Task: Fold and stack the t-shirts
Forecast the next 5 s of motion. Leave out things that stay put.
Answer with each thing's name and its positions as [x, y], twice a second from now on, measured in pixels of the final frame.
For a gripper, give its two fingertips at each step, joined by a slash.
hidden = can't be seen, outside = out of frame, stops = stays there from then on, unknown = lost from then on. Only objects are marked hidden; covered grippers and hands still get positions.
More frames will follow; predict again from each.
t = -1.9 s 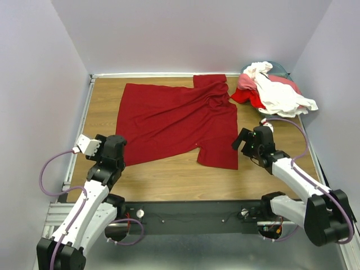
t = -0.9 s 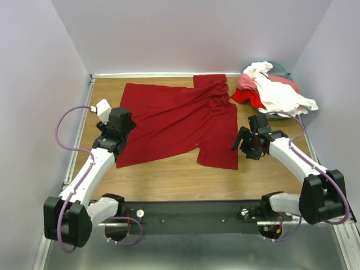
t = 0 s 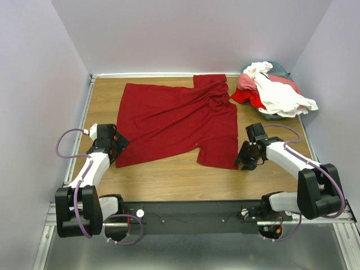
dark red t-shirt: [180, 121] [180, 121] [180, 121] [180, 121] [180, 121] [181, 121] [182, 123] [183, 126] [184, 128] [183, 125] [182, 120]
robot's left gripper: [112, 156]/[125, 144] [114, 158]/[124, 147] [115, 164]/[122, 153] [115, 166]/[121, 157] [118, 161]/[118, 161] [113, 145]/[113, 145] [109, 139]/[109, 139] [108, 138]/[108, 138] [113, 137]/[113, 137] [118, 130]/[118, 130] [117, 125]/[117, 125]
robot's right gripper: [235, 164]/[242, 168] [236, 164]/[236, 164] [236, 164]/[236, 164] [236, 162]/[236, 162] [235, 160]/[235, 160] [240, 165]/[240, 165] [245, 168]/[245, 168] [251, 175]/[251, 175] [247, 161]/[247, 161] [242, 141]/[242, 141] [241, 124]/[241, 124]

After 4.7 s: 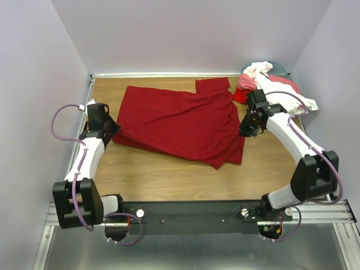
robot's left gripper: [117, 127]/[117, 127] [116, 123]/[116, 123] [118, 122]/[118, 122] [117, 118]/[117, 118] [115, 123]/[124, 114] [109, 132]/[119, 124] [108, 136]/[117, 131] [110, 140]/[116, 136] [113, 138]/[113, 138] [113, 138]/[113, 138] [108, 142]/[113, 140]
robot's right gripper: [241, 135]/[241, 135] [241, 119]/[241, 119] [239, 117]/[239, 117] [241, 113]/[241, 113] [234, 112]/[248, 118] [235, 136]/[246, 141] [233, 143]/[243, 148] [237, 147]/[244, 150] [240, 146]/[242, 147] [242, 154]/[242, 154] [240, 155]/[249, 159]

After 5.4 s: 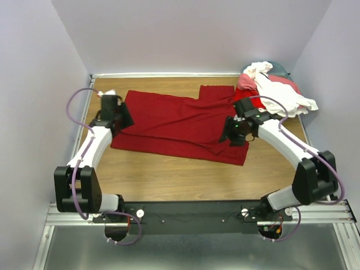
dark red t-shirt: [183, 125] [183, 125] [183, 125] [183, 125] [183, 125] [183, 125] [182, 126] [182, 126] [182, 126] [181, 133] [181, 135]
robot's left gripper: [120, 125]/[131, 121] [141, 139]/[151, 136] [141, 142]/[151, 139] [141, 143]/[151, 139] [141, 146]/[151, 142] [141, 146]/[151, 143] [140, 148]/[150, 144] [142, 131]/[152, 128] [146, 133]/[156, 129] [141, 144]/[151, 139] [139, 118]/[150, 112]
robot's right gripper: [220, 141]/[229, 145] [214, 147]/[220, 149] [213, 153]/[219, 154] [216, 152]/[216, 152] [210, 140]/[210, 140] [207, 129]/[207, 129] [200, 120]/[211, 122] [207, 126]/[223, 129] [213, 143]/[229, 146] [215, 149]/[230, 154] [213, 133]/[229, 138]

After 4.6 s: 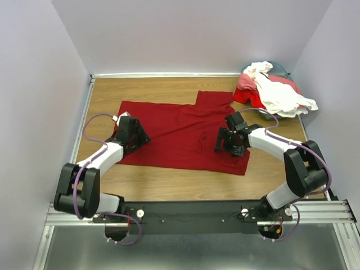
robot's left gripper: [140, 144]/[150, 139] [141, 117]/[152, 112] [136, 127]/[147, 122] [133, 132]/[143, 126] [125, 110]/[136, 104] [118, 105]/[129, 99] [124, 109]/[134, 103] [126, 116]/[136, 110] [126, 115]/[136, 110] [126, 115]/[136, 110] [124, 110]/[134, 105]
robot's right gripper: [215, 151]/[231, 155] [213, 132]/[229, 137] [215, 141]/[231, 145] [217, 146]/[233, 151] [234, 117]/[248, 125] [240, 127]/[249, 132] [240, 137]/[249, 141] [239, 134]/[247, 138] [243, 136]/[243, 136] [251, 137]/[251, 137] [245, 125]/[255, 131]

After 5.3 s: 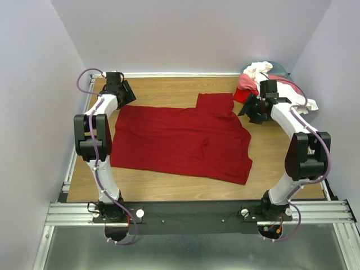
dark red t-shirt: [183, 140] [183, 140] [183, 140] [185, 144] [187, 149] [188, 152] stops
robot's left gripper: [123, 104]/[133, 99] [131, 119]/[142, 115] [130, 124]/[141, 120] [129, 130]/[140, 126] [127, 133]/[139, 129] [125, 104]/[136, 100] [126, 103]/[137, 98] [126, 105]/[137, 100] [121, 112]/[131, 109] [121, 115]/[128, 113] [122, 117]/[128, 115]
robot's right gripper: [239, 116]/[249, 121] [215, 124]/[225, 128] [215, 136]/[226, 140] [217, 144]/[228, 149] [220, 148]/[231, 154] [229, 107]/[239, 112] [231, 107]/[238, 110] [234, 108]/[234, 108] stops

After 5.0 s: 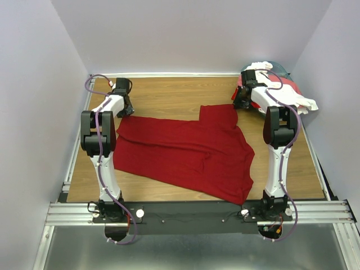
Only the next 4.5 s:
dark red t-shirt: [188, 152] [188, 152] [187, 138] [187, 132] [185, 139] [183, 145] stops
robot's left gripper: [122, 117]/[128, 115] [125, 116]/[125, 116] [127, 94]/[127, 94] [129, 94]/[129, 94] [126, 102]/[126, 102] [121, 108]/[121, 108] [114, 115]/[121, 113] [109, 113]/[123, 109] [117, 116]/[132, 112] [118, 118]/[132, 114]
robot's right gripper: [234, 108]/[234, 108] [234, 108]/[234, 108] [240, 87]/[240, 87] [237, 83]/[237, 83] [236, 110]/[236, 110] [237, 135]/[237, 135] [236, 143]/[236, 143] [224, 152]/[233, 156] [212, 130]/[220, 132] [210, 130]/[217, 132]

